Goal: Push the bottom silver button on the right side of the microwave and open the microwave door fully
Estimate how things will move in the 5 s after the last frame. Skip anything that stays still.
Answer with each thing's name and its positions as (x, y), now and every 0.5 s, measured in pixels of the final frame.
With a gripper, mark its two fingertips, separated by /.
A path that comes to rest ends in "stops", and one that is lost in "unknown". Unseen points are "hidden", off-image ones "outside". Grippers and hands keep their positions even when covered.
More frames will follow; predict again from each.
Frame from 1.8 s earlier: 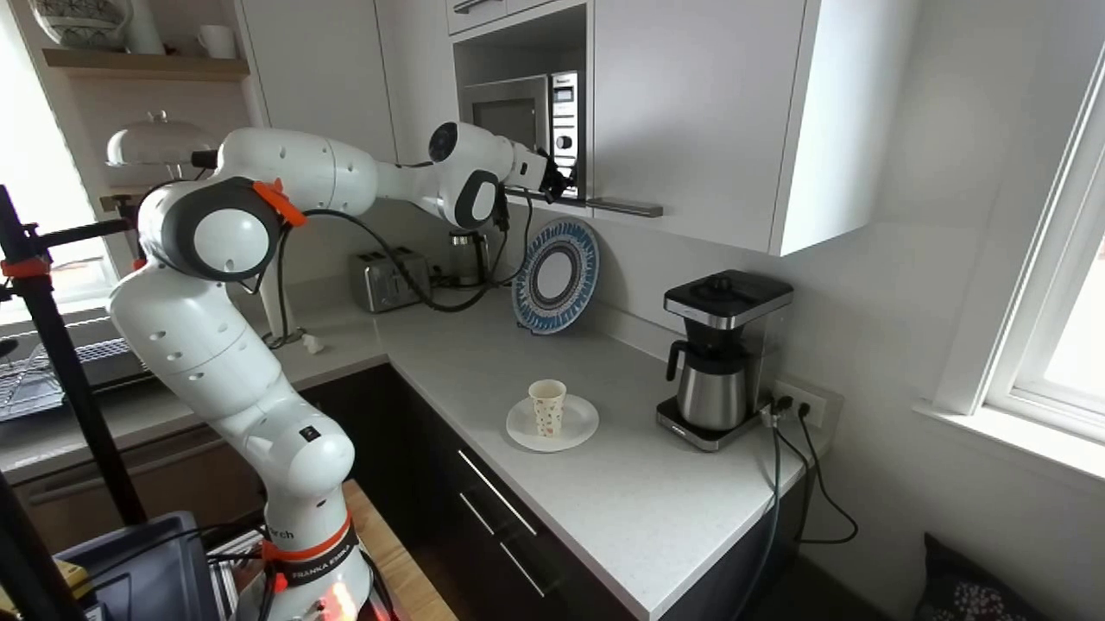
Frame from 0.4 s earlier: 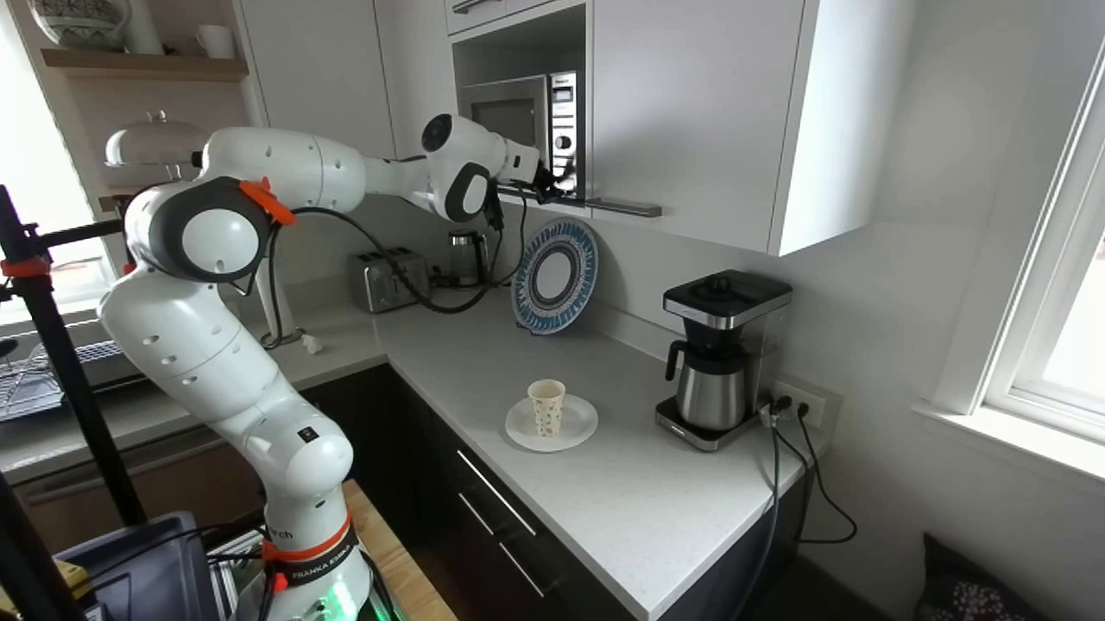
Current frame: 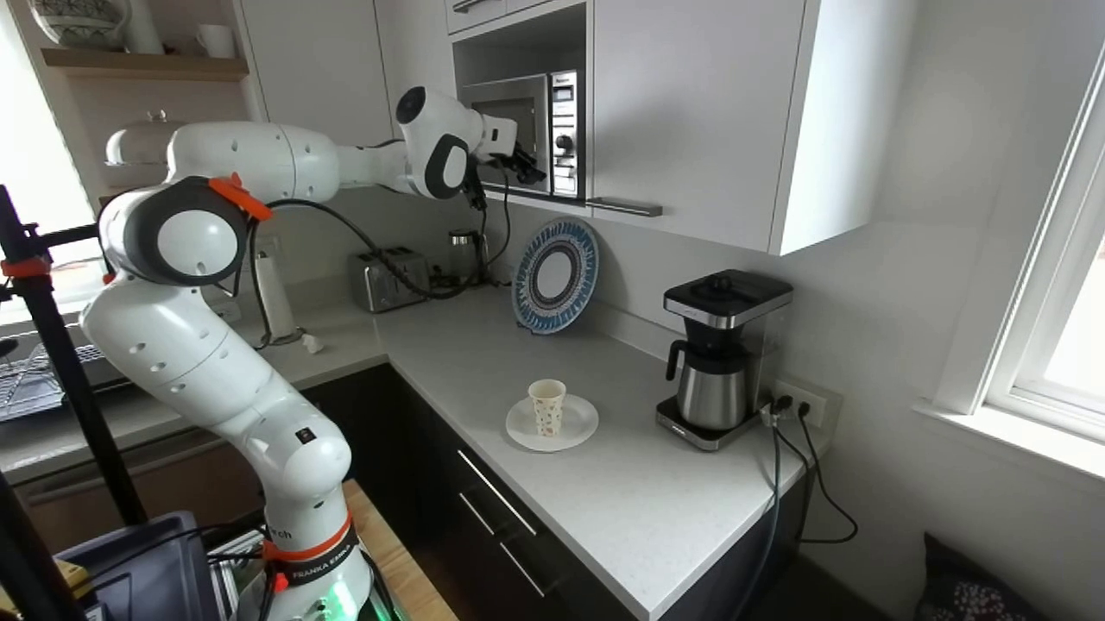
gripper: (543, 177)/(535, 163) (558, 180)/(558, 180) (559, 188)/(559, 187) (562, 186)/(562, 186) (569, 185)/(569, 185) (571, 186)/(571, 186) (572, 187)/(572, 187) (570, 186)/(569, 183) (554, 197)/(549, 181) (543, 201)/(529, 176) (542, 194)/(522, 172)

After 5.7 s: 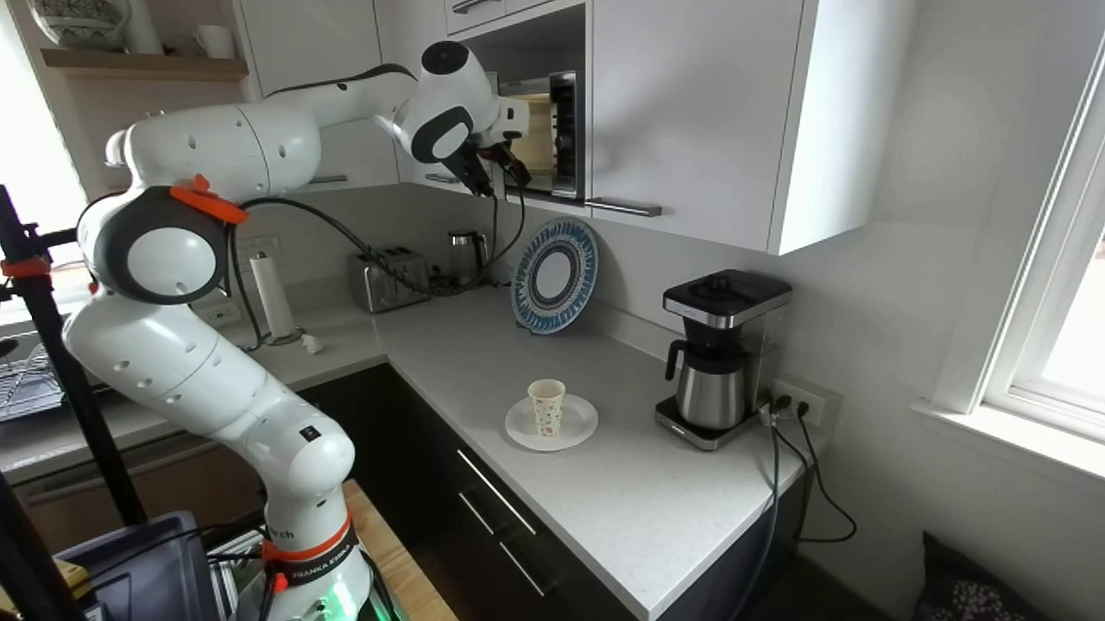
silver microwave door: (478, 136) (465, 138) (451, 140) stops
gripper: (524, 186)/(499, 164) (495, 186)/(468, 162) (452, 186)/(423, 163) (444, 174)/(410, 159) (452, 149)/(416, 135) (449, 136)/(412, 126) (451, 128)/(413, 123) (451, 127)/(412, 122) (426, 114)/(380, 114) stops

